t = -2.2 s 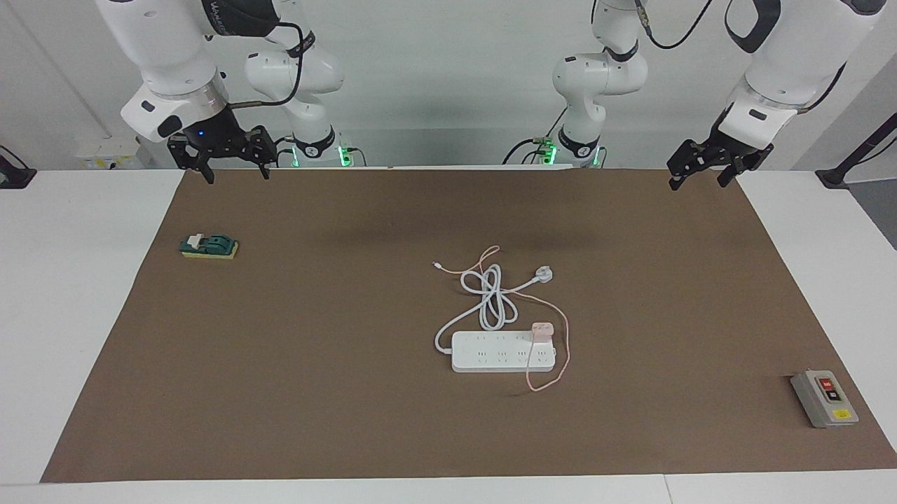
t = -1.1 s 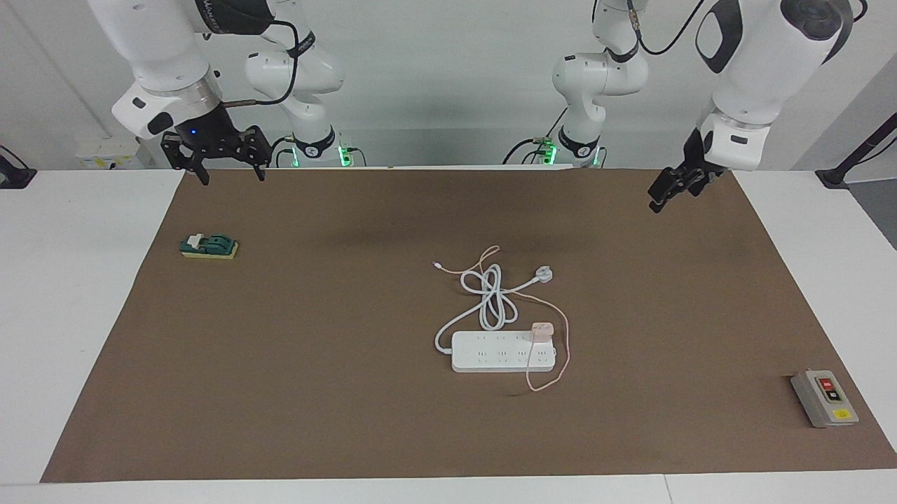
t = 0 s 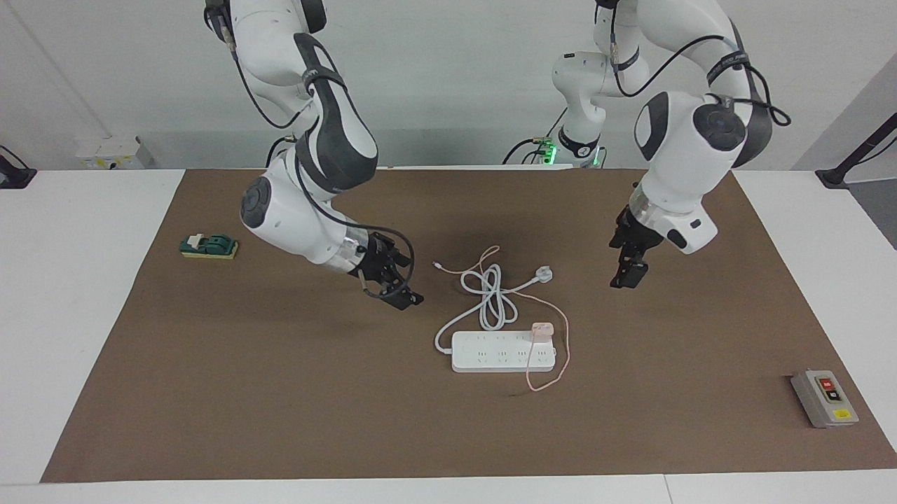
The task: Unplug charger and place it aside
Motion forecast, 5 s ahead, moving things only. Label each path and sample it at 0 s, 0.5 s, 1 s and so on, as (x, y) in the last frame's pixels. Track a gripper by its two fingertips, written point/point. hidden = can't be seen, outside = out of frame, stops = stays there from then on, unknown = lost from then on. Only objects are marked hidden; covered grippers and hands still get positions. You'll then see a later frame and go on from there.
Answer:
robot's left gripper: (609, 295)/(604, 258) (571, 335)/(562, 296) (562, 350)/(552, 312) (548, 351)/(540, 315) (545, 341)/(543, 330) stops
robot's right gripper: (410, 267)/(421, 302) (453, 306)/(458, 345) (475, 330)/(483, 368) (479, 333)/(488, 371) (473, 332)/(482, 369) stops

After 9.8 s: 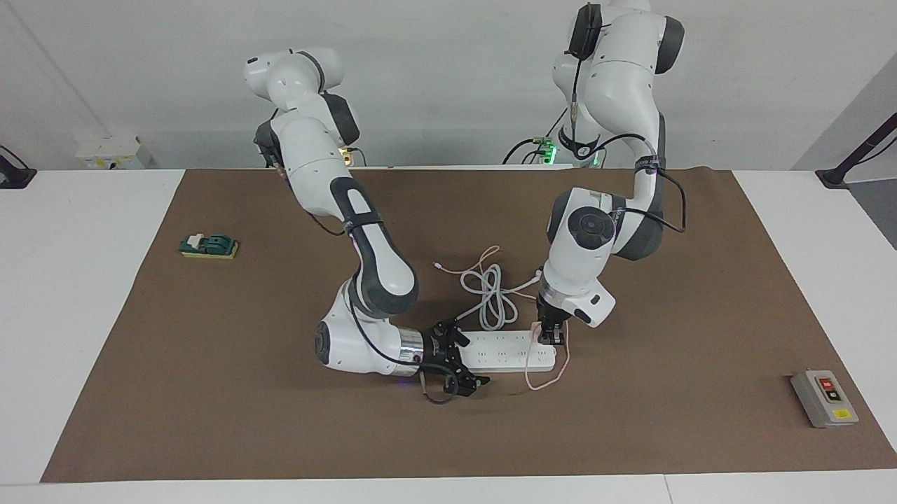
pink charger: (542, 332) (542, 332) (542, 332) (542, 332) (542, 332) (542, 332) (542, 332) (542, 332) (542, 332) (542, 331) (577, 302)
robot's left gripper: (545, 340)/(543, 329) (545, 340)/(543, 329) (545, 340)/(543, 329) (545, 340)/(543, 329) (545, 340)/(543, 329) (545, 340)/(543, 329) (545, 340)/(543, 329) (545, 340)/(543, 329) (545, 340)/(543, 329) (546, 339)/(544, 328) (582, 314)/(580, 302)
robot's right gripper: (477, 342)/(488, 379) (479, 344)/(488, 382) (474, 343)/(481, 382) (472, 333)/(480, 372) (468, 327)/(478, 365) (467, 328)/(478, 364) (462, 333)/(473, 368) stops

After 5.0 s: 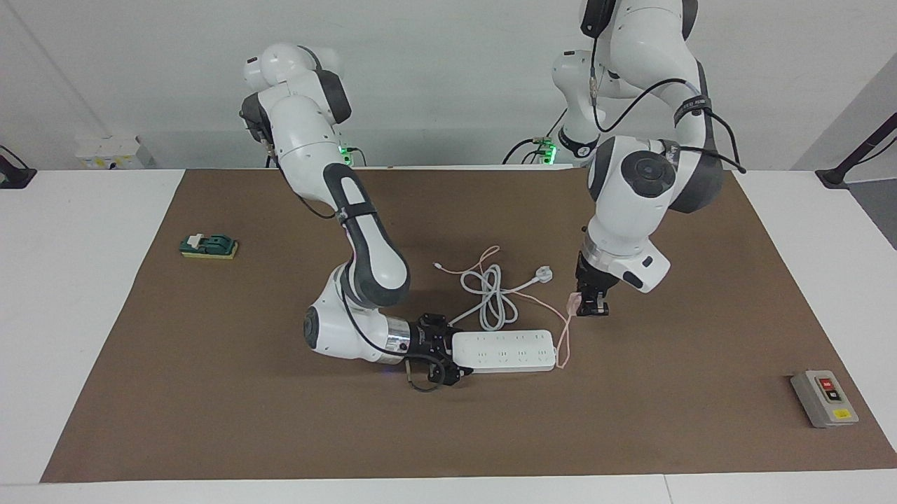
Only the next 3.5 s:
pink charger: (579, 301) (660, 294) (707, 299) (682, 316) (679, 329) stops
robot's left gripper: (584, 313)/(582, 301) (682, 304)/(681, 292) (710, 308)/(712, 298) (701, 313)/(710, 290) (689, 255)/(719, 238) (662, 201)/(706, 196) (662, 197)/(708, 196) (659, 189)/(706, 188)
robot's right gripper: (462, 336)/(471, 370) (462, 336)/(471, 370) (461, 336)/(470, 370) (433, 331)/(441, 369) (381, 288)/(406, 315) (258, 256)/(306, 255) (212, 202)/(266, 200) (208, 188)/(260, 186)

